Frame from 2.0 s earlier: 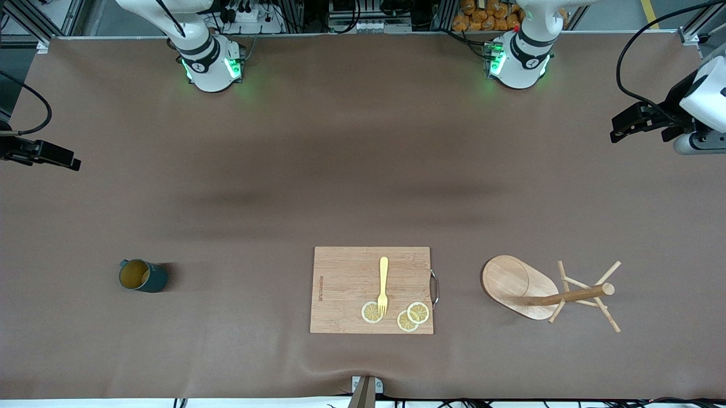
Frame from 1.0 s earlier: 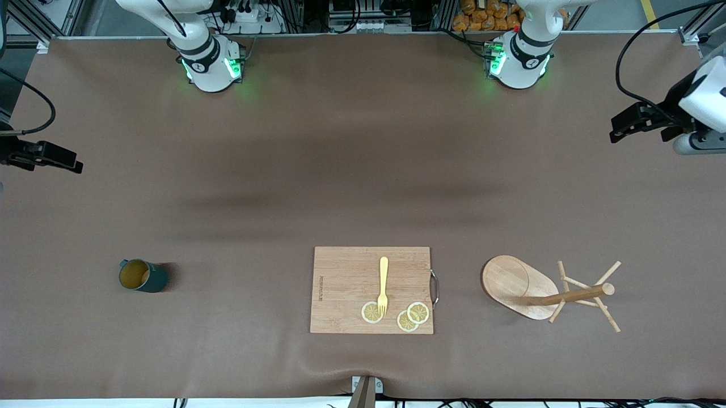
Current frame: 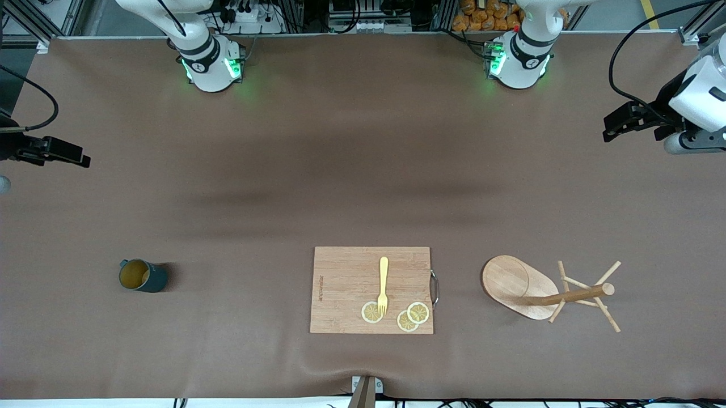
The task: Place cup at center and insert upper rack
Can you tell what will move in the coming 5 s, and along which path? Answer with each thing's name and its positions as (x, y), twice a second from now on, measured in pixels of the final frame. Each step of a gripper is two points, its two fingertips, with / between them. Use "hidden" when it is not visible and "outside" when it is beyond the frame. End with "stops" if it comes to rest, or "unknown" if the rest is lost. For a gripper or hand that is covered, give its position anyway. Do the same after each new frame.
dark teal mug: (143, 275) (143, 275) (143, 275) (143, 275) (143, 275) (143, 275) (143, 275) (143, 275) (143, 278) (146, 281) (174, 284)
robot's left gripper: (607, 138)/(654, 136) (604, 139)/(651, 138) (593, 147)/(639, 147) stops
robot's right gripper: (46, 161)/(88, 163) (47, 160)/(88, 161) (51, 192)/(92, 192) (84, 256)/(123, 251) (113, 270)/(148, 265) (133, 280)/(167, 274) (136, 280)/(169, 274) (140, 278)/(168, 272) (154, 276)/(157, 275) (156, 278)/(158, 278) (182, 283)/(183, 282)

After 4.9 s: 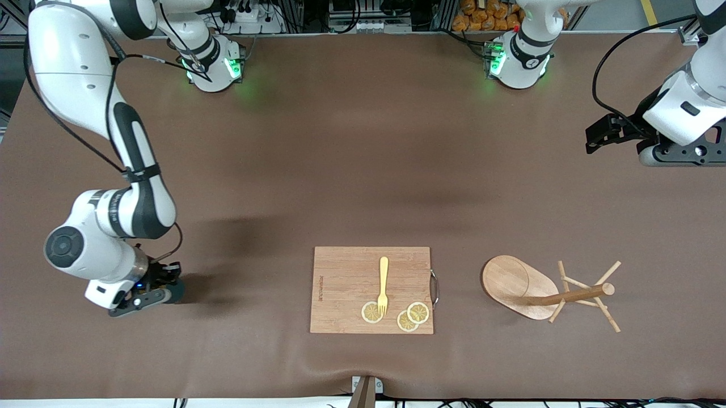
dark teal mug: (161, 284) (209, 281) hidden hidden (378, 172) (385, 162) (390, 153) stops
robot's left gripper: (589, 150)/(636, 150) (590, 151)/(637, 151) (594, 156)/(641, 155) (592, 159)/(638, 158) stops
robot's right gripper: (171, 282)/(173, 282) (225, 273)/(227, 272) (284, 245)/(286, 245) (343, 206)/(344, 205) (379, 171)/(380, 170) (397, 155)/(398, 155) (402, 147)/(404, 146) (400, 147)/(401, 146) (397, 148)/(401, 147) (391, 151)/(405, 147) (382, 157)/(412, 149)

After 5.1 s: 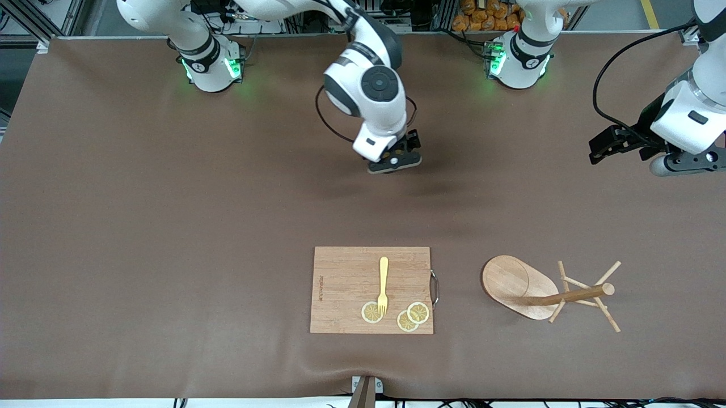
robot's left gripper: (594, 160)/(639, 156) (591, 158)/(637, 154) (559, 155)/(599, 143) (486, 142)/(519, 119) (411, 126)/(441, 100) (361, 124)/(386, 99) (343, 129)/(365, 106) (348, 145)/(367, 123) (358, 157)/(376, 136) (362, 158)/(377, 139) (369, 153)/(373, 149)
robot's right gripper: (376, 158)/(407, 151) (305, 161)/(343, 156) (169, 188)/(211, 186) (76, 201)/(118, 199) (38, 202)/(84, 199) (54, 203)/(97, 200) (64, 200)/(104, 197) (54, 197)/(95, 195) (41, 194)/(85, 192) stops

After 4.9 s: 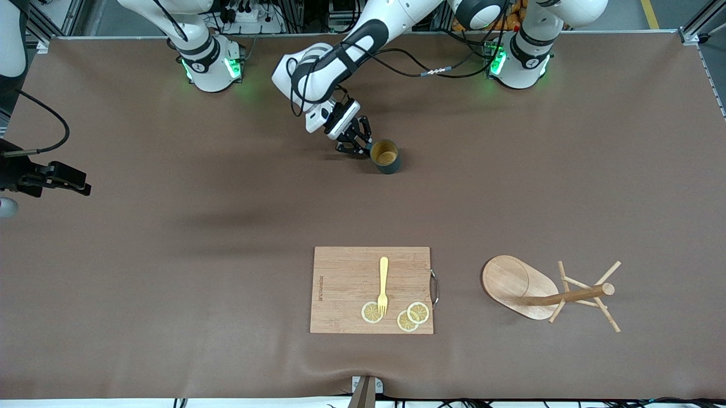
dark teal mug: (385, 156) (379, 155) (377, 157) (385, 170) (417, 195) (462, 223) (508, 249) (527, 264) (534, 260) (542, 261) (552, 261)
robot's left gripper: (369, 154)/(374, 148) (368, 154)/(372, 149) (355, 148)/(359, 143) (359, 162)/(364, 156) (395, 180)/(400, 174) (452, 217)/(456, 209) (511, 239)/(512, 231) (541, 256)/(539, 248) (548, 255)/(547, 248) (559, 253)/(557, 246) (569, 255)/(567, 248)
robot's right gripper: (43, 193)/(87, 191) (45, 192)/(89, 191) (53, 182)/(95, 183) (53, 181)/(95, 183) (56, 181)/(98, 183) (56, 182)/(99, 183) stops

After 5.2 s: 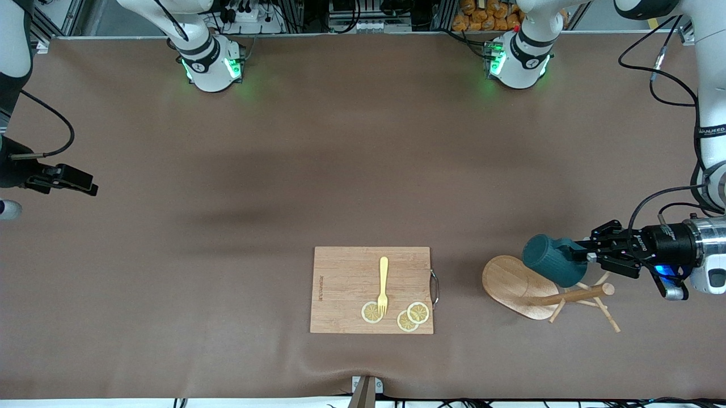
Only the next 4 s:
dark teal mug: (556, 261) (562, 264) (571, 270) (574, 272) (563, 283) stops
robot's left gripper: (573, 255)/(571, 248) (582, 259)/(579, 252) (590, 265)/(587, 258) (593, 266)/(589, 259) (605, 276)/(589, 250) (612, 277)/(597, 248) (602, 247)/(611, 225) (611, 187)/(650, 177) (621, 142)/(669, 139)

